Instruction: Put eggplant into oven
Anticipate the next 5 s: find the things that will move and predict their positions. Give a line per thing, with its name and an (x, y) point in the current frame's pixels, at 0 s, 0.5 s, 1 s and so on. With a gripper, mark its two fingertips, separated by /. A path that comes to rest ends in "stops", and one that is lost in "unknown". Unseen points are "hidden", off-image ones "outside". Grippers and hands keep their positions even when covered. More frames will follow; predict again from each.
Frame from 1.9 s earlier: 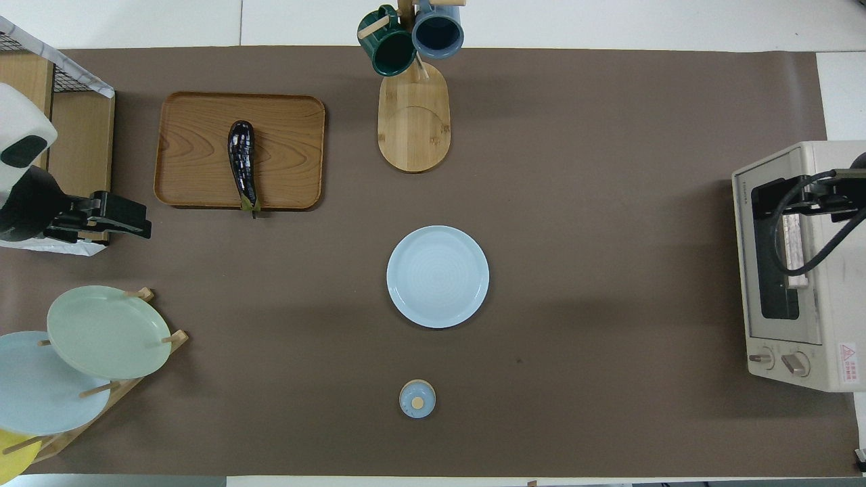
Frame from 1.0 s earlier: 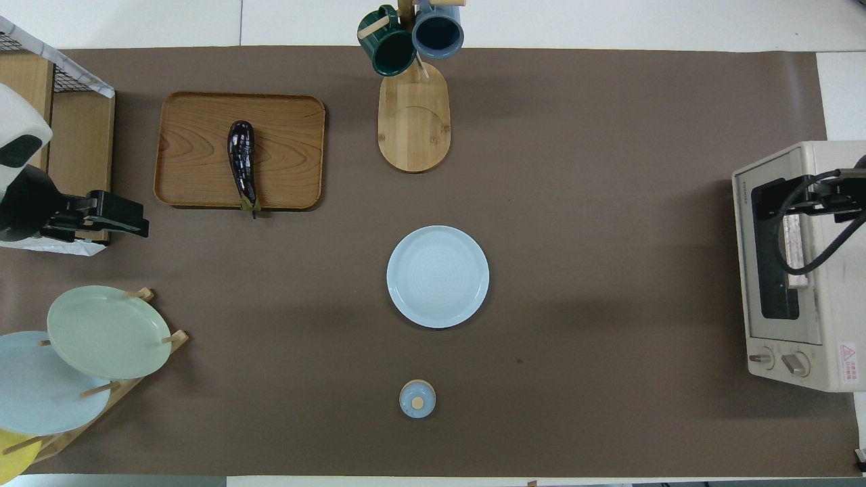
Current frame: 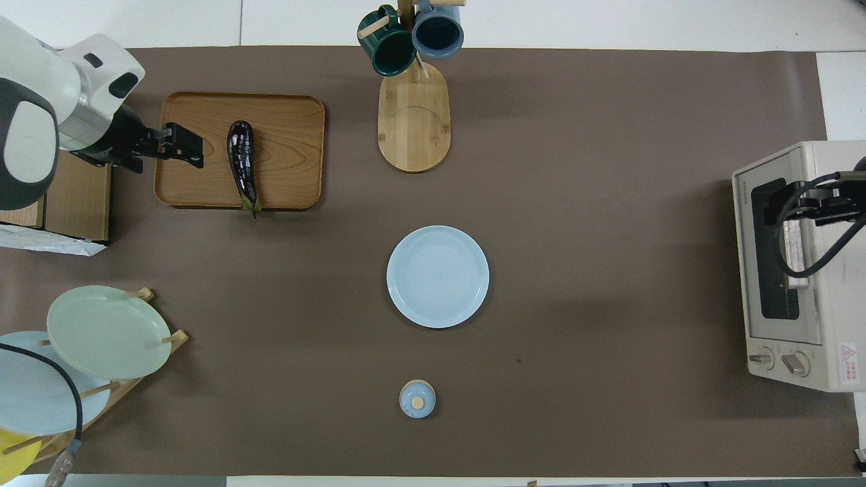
dark purple eggplant: (242, 166) (242, 166) (242, 166) (242, 166) (241, 166) (238, 159) (287, 187) (351, 236) (417, 295) (427, 298) (431, 294)
toaster oven door with glass window: (777, 248) (777, 248) (777, 248) (777, 248) (777, 248) (775, 248) (744, 248) (719, 250) (706, 253) stops
robot's left gripper: (193, 161)/(136, 166) (252, 147)/(205, 149) (257, 141)/(211, 141) (258, 146)/(213, 145) (255, 149)/(220, 148) (244, 141)/(221, 142) (269, 147)/(243, 150) (370, 215)/(343, 218) (426, 264)/(400, 264) (436, 265)/(412, 263) (439, 267)/(416, 264)
robot's right gripper: (821, 217)/(770, 216) (839, 229)/(839, 229) outside (823, 230)/(822, 230) (800, 228)/(799, 228) (792, 231)/(792, 231) (727, 232)/(726, 232) (678, 236)/(678, 236) (656, 240)/(655, 240) (647, 240)/(647, 241) (626, 233)/(626, 233)

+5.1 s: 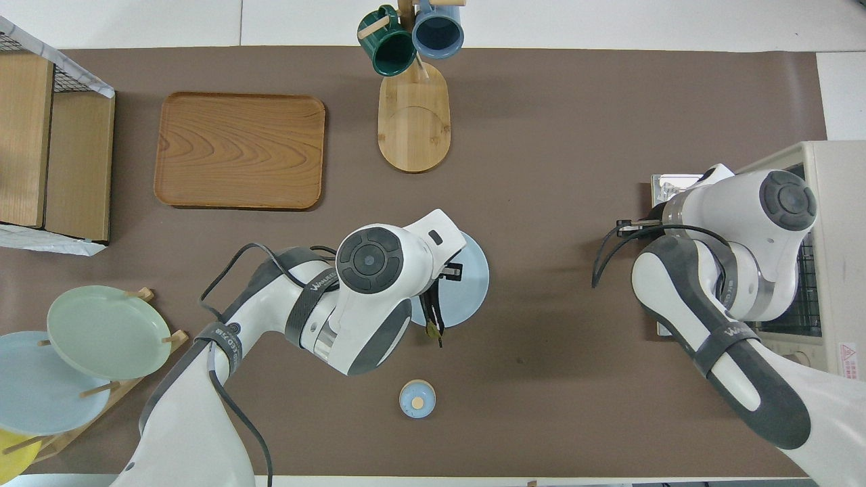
dark purple eggplant: (432, 294) (433, 287) (433, 284) (428, 284) hidden hidden (428, 284) (422, 283) (486, 257) hidden hidden
light blue plate: (437, 276) (437, 276) (437, 276) (437, 276) hidden (437, 276) (437, 276) (432, 276) (488, 257) hidden hidden
robot's left gripper: (440, 268)/(417, 265) (450, 268)/(404, 263) (402, 232)/(351, 232) (262, 182)/(207, 186) (170, 208)/(103, 211) (169, 234)/(101, 233) (157, 231)/(87, 229) stops
robot's right gripper: (620, 228)/(619, 228) (632, 215)/(611, 215) (648, 218)/(601, 218) (603, 213)/(553, 216) (456, 244)/(402, 244) (407, 260)/(360, 264) (402, 277)/(371, 281) (391, 280)/(386, 281) (430, 268)/(429, 268) (577, 233)/(575, 233) (666, 261)/(664, 261)

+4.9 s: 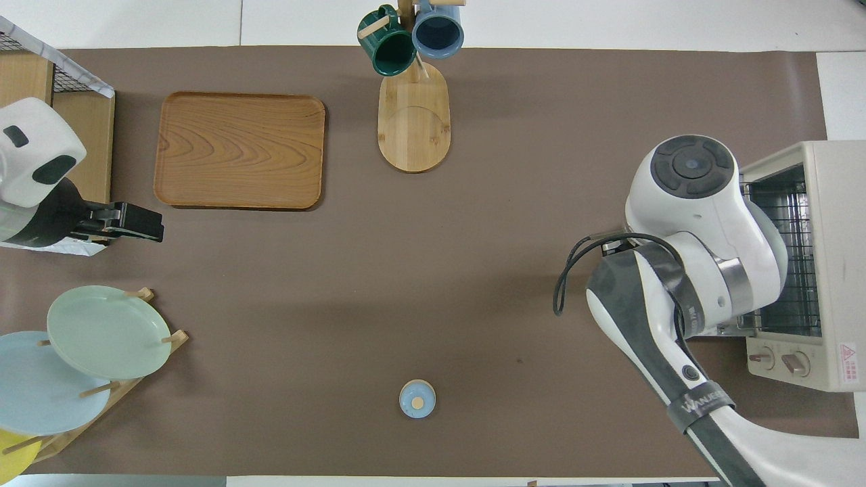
robot's right gripper: (648, 258)/(646, 258) (722, 260)/(720, 261) (726, 266)/(724, 266) (726, 267)/(722, 268) (729, 266)/(717, 268) (691, 244)/(683, 247) (640, 248)/(640, 248) (642, 260)/(642, 260) (644, 263)/(644, 263) (651, 262)/(650, 262) (693, 247)/(692, 248)

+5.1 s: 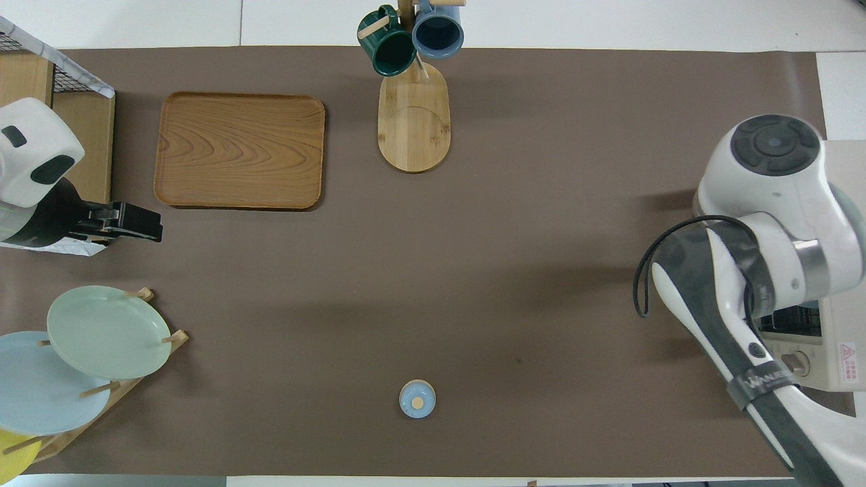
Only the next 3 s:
robot's right gripper: (715, 245)/(714, 245) (795, 240)/(794, 241) (797, 242)/(796, 242) (816, 231)/(785, 238) (836, 222)/(770, 235) (832, 220)/(765, 232) (839, 218)/(770, 228)

